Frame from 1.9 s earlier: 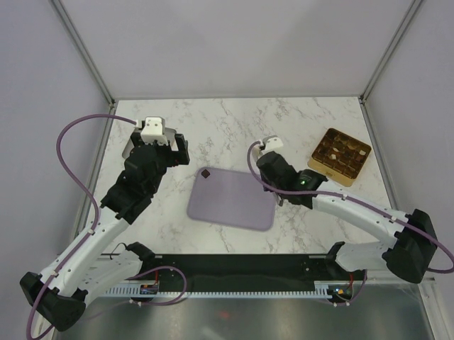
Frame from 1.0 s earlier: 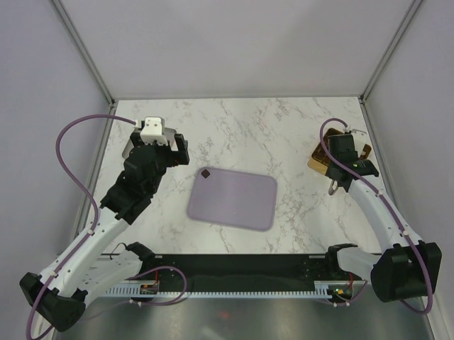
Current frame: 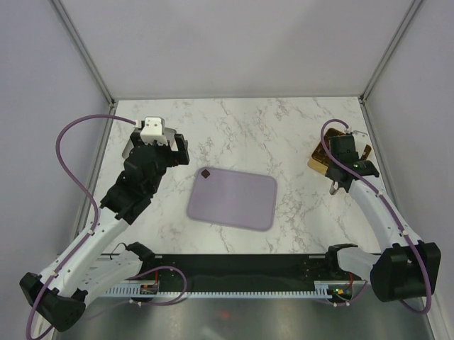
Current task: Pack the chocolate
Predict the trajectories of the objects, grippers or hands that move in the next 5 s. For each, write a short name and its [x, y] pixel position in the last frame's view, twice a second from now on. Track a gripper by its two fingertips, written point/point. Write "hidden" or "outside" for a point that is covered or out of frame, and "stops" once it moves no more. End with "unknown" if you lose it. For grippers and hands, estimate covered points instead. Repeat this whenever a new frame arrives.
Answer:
metal tongs: [338, 176] [339, 175] [309, 170] [281, 169] [244, 187] [228, 189] [225, 188] [233, 186] [267, 170] [333, 160] [345, 172]
dark square chocolate: [206, 174] [206, 174] [206, 174] [206, 174] [206, 174] [206, 174] [206, 174] [216, 167] hidden hidden hidden
robot's right gripper: [335, 173]/[344, 177] [334, 173]/[345, 177] [308, 166]/[319, 168] [276, 172]/[285, 171] [235, 195]/[244, 188] [223, 191]/[232, 183] [222, 192]/[229, 185] [228, 188]/[235, 183] [261, 173]/[269, 170] [327, 159]/[335, 161] [346, 171]/[354, 175]

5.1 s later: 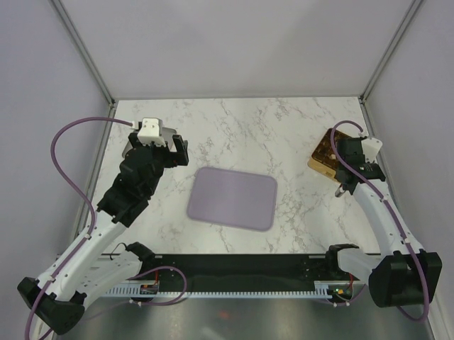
metal tongs: [348, 176] [347, 177] [348, 172] [333, 160] [313, 153] [292, 146] [274, 140] [272, 135] stops
robot's left gripper: [158, 140]/[186, 141] [158, 139]/[186, 141] [158, 139]/[186, 141] [158, 139]/[186, 141] [158, 139]/[186, 141] [158, 139]/[185, 140] [159, 140]/[187, 141] [163, 141]/[190, 143] [165, 132]/[192, 133] [149, 134]/[173, 133] [162, 149]/[177, 149]
robot's right gripper: [346, 177]/[354, 181] [343, 177]/[353, 182] [342, 172]/[351, 176] [321, 164]/[329, 166] [287, 139]/[296, 140] [274, 137]/[283, 137] [270, 142]/[282, 141] [266, 136]/[285, 136] [264, 129]/[286, 131] [265, 155]/[285, 154] [271, 163]/[289, 161]

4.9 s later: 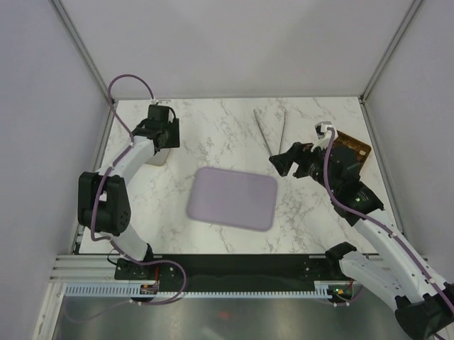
yellow bear-print tin lid: [149, 144] [149, 144] [151, 149] [164, 142] [190, 153] [197, 166] [199, 170] [195, 177] [184, 187] [211, 160] [269, 125]
robot's left gripper: [159, 143]/[176, 143] [166, 154]/[177, 155] [173, 156]/[175, 156] [181, 142]/[181, 142] [196, 157]/[196, 157] [198, 173]/[198, 173] [199, 178]/[199, 178] [199, 179]/[199, 179] [188, 136]/[196, 135] [157, 112]/[179, 106] [169, 146]/[189, 140]
robot's right gripper: [271, 158]/[288, 155] [271, 168]/[288, 165] [273, 168]/[291, 165] [266, 157]/[285, 156] [253, 137]/[271, 126] [223, 173]/[224, 147] [206, 176]/[199, 156] [204, 171]/[203, 168] [202, 185]/[201, 182] [219, 184]/[220, 181] [268, 135]/[271, 134]

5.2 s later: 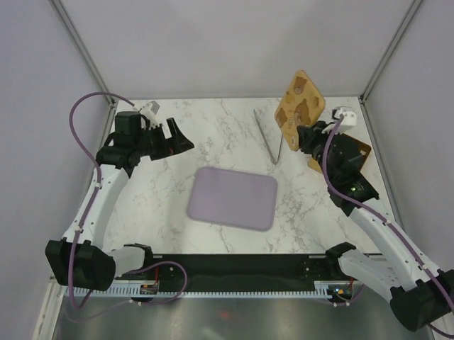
yellow bear-print tin lid: [299, 110] [345, 130] [356, 127] [360, 130] [356, 135] [353, 139] [350, 144] [348, 147] stops
robot's left gripper: [174, 151]/[193, 145] [186, 158]/[204, 155] [189, 162]/[207, 160] stops
robot's right gripper: [299, 126]/[302, 127] [337, 134]/[338, 136] [351, 129]/[351, 131] [354, 133]/[354, 135] [351, 137]/[351, 139] [348, 141]/[348, 142] [347, 145]/[347, 149] [344, 152]/[343, 158] [334, 161]/[335, 170] [341, 115]/[349, 124] [351, 106]/[360, 111]

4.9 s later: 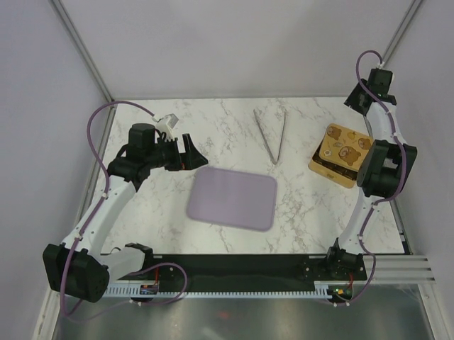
yellow bear-print tin lid: [345, 148] [345, 148] [345, 148] [345, 148] [344, 148] [342, 148] [341, 149] [340, 149] [339, 150] [337, 154] [335, 157]
robot's right gripper: [348, 104]/[358, 109] [365, 121]/[375, 127] [369, 128]/[380, 134] [363, 130]/[374, 136] [359, 138]/[370, 143] [361, 132]/[372, 137] [346, 114]/[359, 118] [347, 118]/[356, 120] [356, 126]/[357, 126] [349, 135]/[349, 135] [348, 137]/[348, 137]

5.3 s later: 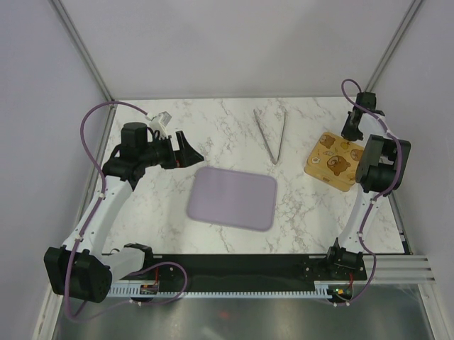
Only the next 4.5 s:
robot's right gripper: [347, 140]/[347, 140] [358, 131]/[358, 131] [356, 161]/[356, 161] [353, 157]/[353, 157] [322, 152]/[322, 152] [345, 152]/[345, 152] [357, 164]/[357, 164] [346, 136]/[346, 136] [339, 136]/[339, 136] [331, 135]/[331, 135]

